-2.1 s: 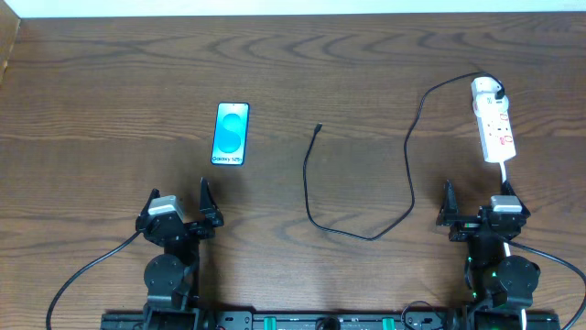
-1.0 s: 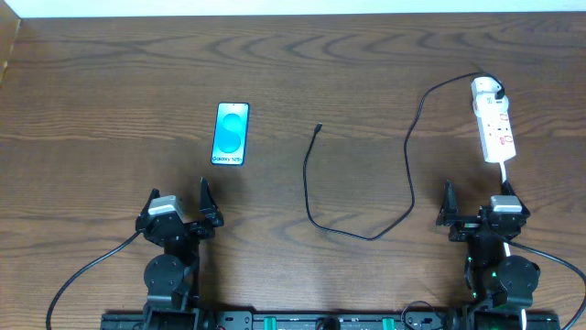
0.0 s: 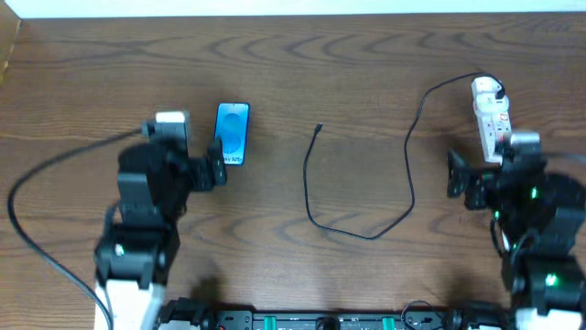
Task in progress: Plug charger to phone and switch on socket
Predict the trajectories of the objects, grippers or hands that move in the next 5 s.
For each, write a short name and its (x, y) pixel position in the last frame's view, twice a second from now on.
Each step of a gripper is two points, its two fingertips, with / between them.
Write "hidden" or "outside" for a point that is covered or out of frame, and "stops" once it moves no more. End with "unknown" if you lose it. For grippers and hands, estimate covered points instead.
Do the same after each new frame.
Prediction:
blue-screen smartphone: (230, 134) (230, 134) (230, 134) (230, 136) (230, 144) (231, 145) (232, 135) (250, 126) (278, 114) (322, 148) (331, 155)
left gripper: (165, 142)/(218, 137) (191, 109)/(239, 107) (202, 109)/(249, 110) (207, 118)/(254, 121) (207, 129)/(252, 131) (211, 137)/(250, 137) (212, 131)/(249, 127) (236, 132)/(266, 115) (277, 134)/(293, 100) (291, 134)/(308, 101) (284, 148)/(322, 120)
right gripper: (451, 151)/(504, 142) (430, 134)/(439, 128) (424, 132)/(425, 127) (423, 134)/(424, 128) (423, 134)/(424, 128) (423, 134)/(424, 128) (422, 133)/(423, 128) (418, 126)/(419, 121) (409, 121)/(410, 116) (409, 120)/(410, 115) (416, 123)/(417, 117)

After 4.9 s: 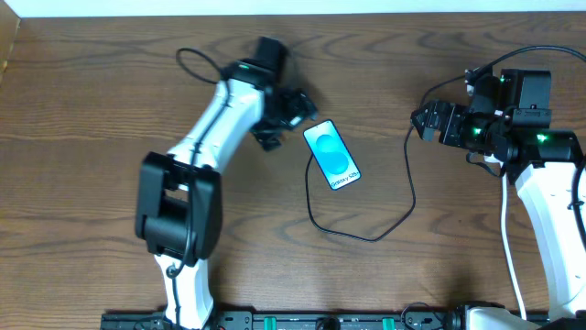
blue-screen smartphone: (331, 155) (331, 155) (331, 155) (330, 152) (327, 156) (323, 159) (307, 156) (305, 144) (300, 128) (302, 122) (302, 122)
left gripper: (278, 144)/(314, 115) (309, 165)/(355, 140) (314, 170)/(361, 148) (314, 165)/(352, 152) (310, 166)/(348, 155) (306, 167)/(343, 159) (290, 165)/(327, 153) (290, 158)/(323, 135) (298, 150)/(317, 114) (305, 144)/(317, 103) (307, 143)/(318, 102)
right gripper: (411, 120)/(412, 115) (434, 133)/(435, 127) (433, 138)/(434, 132) (433, 138)/(434, 132) (433, 138)/(434, 132) (433, 138)/(434, 132) (433, 138)/(434, 132) (433, 138)/(434, 132) (432, 135)/(433, 130) (429, 134)/(430, 129) (426, 133)/(427, 128)

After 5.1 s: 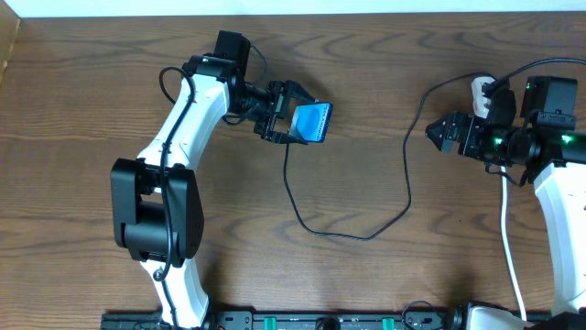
blue-screen smartphone: (302, 122) (289, 123) (279, 125) (279, 125) (280, 125) (294, 118) (320, 82) (314, 68) (304, 69) (279, 60) (241, 51)
left gripper: (307, 143)/(318, 102) (290, 144)/(302, 105) (277, 144)/(289, 107) (277, 144)/(289, 107) (277, 143)/(289, 107) (279, 132)/(289, 96) (288, 101)/(297, 65) (289, 81)/(301, 48) (287, 69)/(298, 52) (266, 60)/(276, 49) (230, 53)/(240, 42)
right gripper: (426, 133)/(427, 127) (386, 122)/(387, 116) (344, 116)/(345, 109) (293, 126)/(294, 120) (282, 133)/(284, 127) (296, 123)/(298, 119) (317, 87)/(321, 88) (306, 67)/(311, 73) (296, 68)/(301, 78) (302, 84)/(307, 90) (311, 114)/(318, 110)

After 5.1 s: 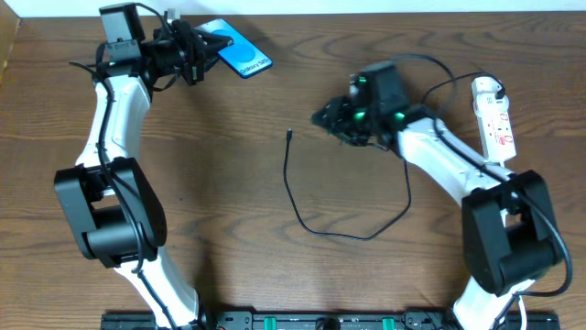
blue-screen smartphone: (233, 49) (204, 46) (204, 46) (206, 51) (211, 55) (225, 51) (238, 47) (249, 45) (255, 47) (261, 48) (264, 49)
black charger cable: (405, 167) (405, 167) (405, 167) (405, 166) (405, 164) (402, 161) (400, 158) stops
left gripper: (223, 52)/(233, 40) (193, 50)/(202, 39) (193, 50)/(202, 39) (195, 55)/(205, 44) (201, 58)/(211, 47) (215, 53)/(225, 42) (230, 47)/(239, 38) (242, 43)/(251, 35) (248, 44)/(257, 37) (255, 45)/(264, 39) (258, 46)/(267, 40)
right gripper: (313, 120)/(320, 114) (283, 127)/(298, 130) (281, 140)/(293, 142) (287, 138)/(294, 140) (291, 132)/(296, 133) (287, 125)/(290, 124) (283, 117)/(285, 115) (280, 112)/(282, 109) stops

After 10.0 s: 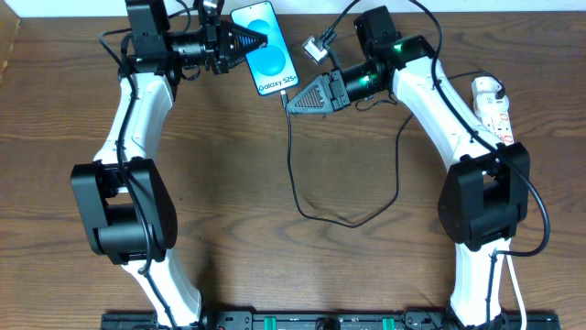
blue-screen smartphone: (265, 49) (265, 49) (266, 49) (266, 48) (250, 45) (227, 43) (228, 43) (228, 43) (228, 43) (253, 47) (267, 49)
black charger cable: (397, 156) (397, 156) (397, 156) (396, 156) (400, 160) (406, 167) (406, 167) (405, 167) (404, 167) (406, 159) (402, 156)
left gripper: (258, 46)/(267, 39) (258, 46)/(267, 39) (261, 46)/(270, 39) (259, 45)/(268, 38) (243, 43)/(252, 35) (221, 40)/(229, 32) (223, 40)/(231, 33) (223, 40)/(231, 33) (223, 40)/(231, 33) (246, 44)/(255, 37) (262, 47)/(271, 39)
right gripper: (286, 109)/(287, 106) (285, 110)/(287, 107) (282, 110)/(284, 108) (285, 109)/(287, 105) (295, 124)/(298, 121) (301, 145)/(309, 146) (295, 152)/(305, 153) (291, 157)/(301, 159) (287, 157)/(292, 158) (303, 127)/(305, 123) (298, 121)/(299, 117)

